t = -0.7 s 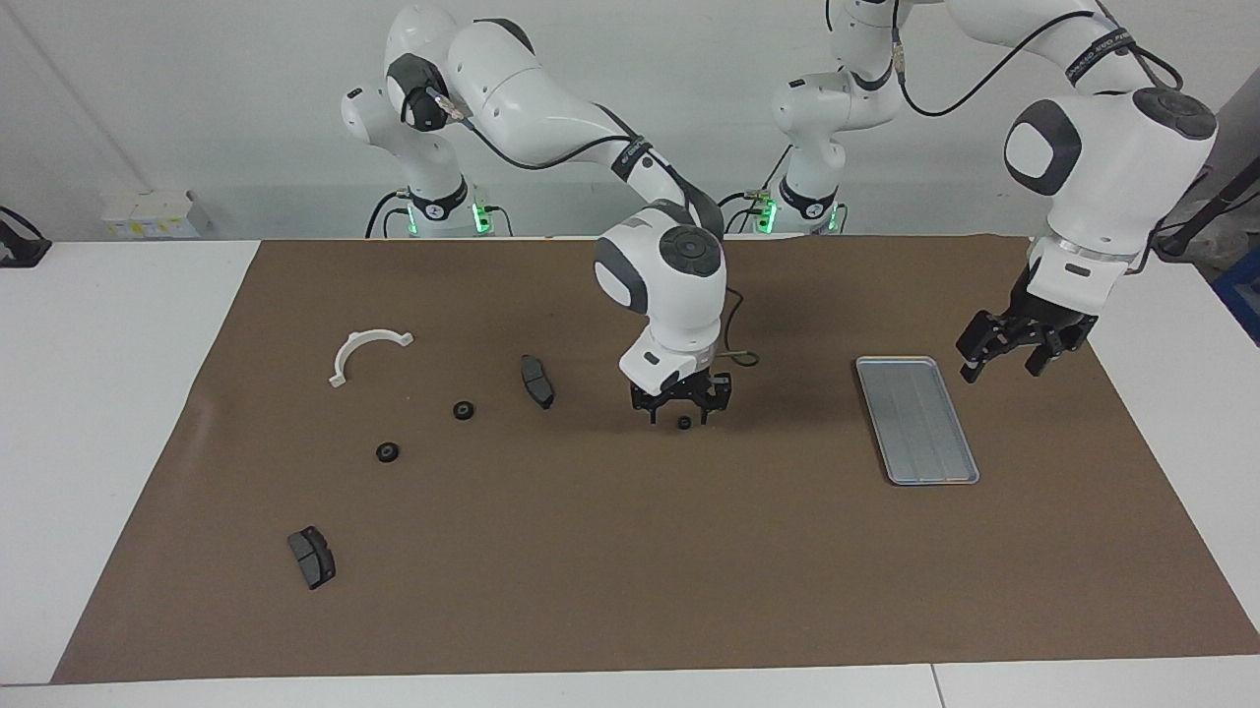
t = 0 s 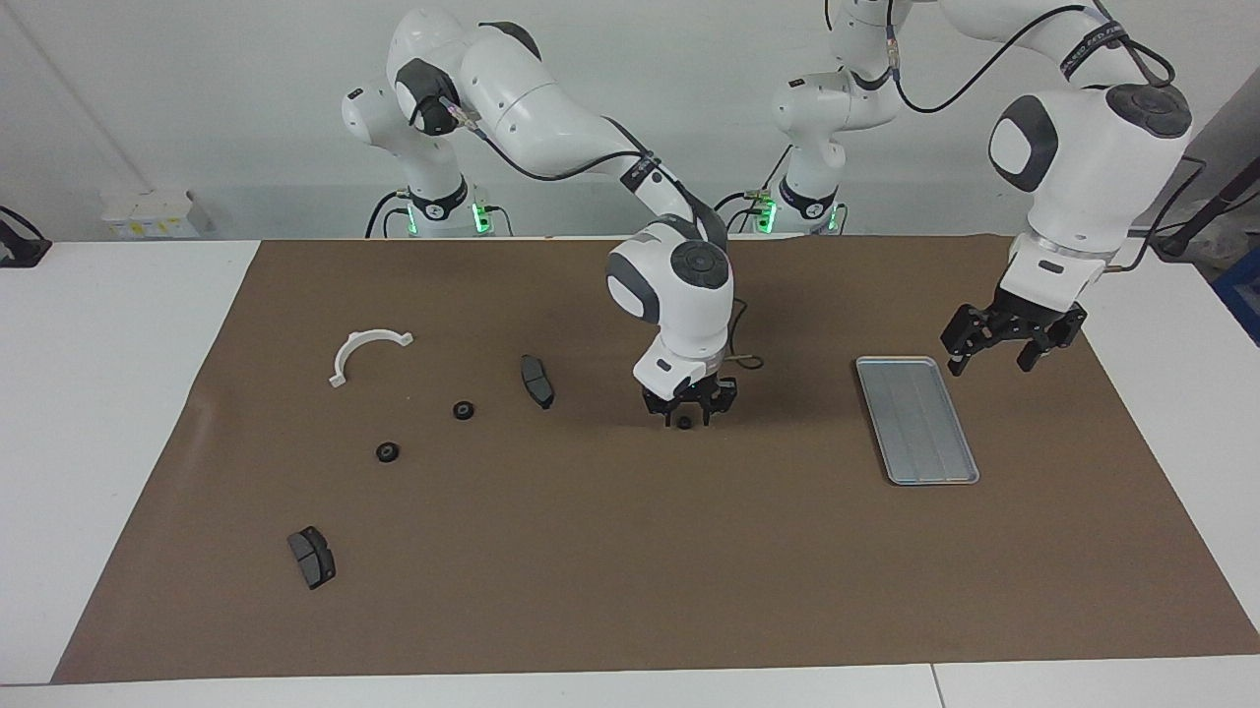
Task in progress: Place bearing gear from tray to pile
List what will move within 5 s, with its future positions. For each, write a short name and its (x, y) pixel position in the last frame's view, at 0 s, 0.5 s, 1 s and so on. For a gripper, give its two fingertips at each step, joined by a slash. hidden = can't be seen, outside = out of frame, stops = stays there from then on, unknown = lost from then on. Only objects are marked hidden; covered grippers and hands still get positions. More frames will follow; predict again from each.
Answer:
small black bearing gear: (683, 423) (683, 423) (683, 423) (665, 435) (585, 461) (477, 482) (436, 495) stops
robot's left gripper: (963, 369)/(1027, 365) (961, 368)/(1026, 364) (950, 366)/(1014, 363) (938, 367)/(1002, 364) (930, 360)/(993, 357) (917, 341)/(979, 339) (933, 300)/(997, 297) (939, 287)/(1004, 284) (942, 284)/(1007, 281) stops
robot's right gripper: (668, 424)/(704, 423) (669, 425)/(700, 424) (672, 426)/(695, 426) (670, 433)/(683, 432) (576, 472)/(591, 473) (457, 480)/(472, 481) (420, 493)/(448, 494) (376, 449)/(439, 453) (304, 346)/(373, 356) (282, 292)/(352, 301) (302, 290)/(373, 296)

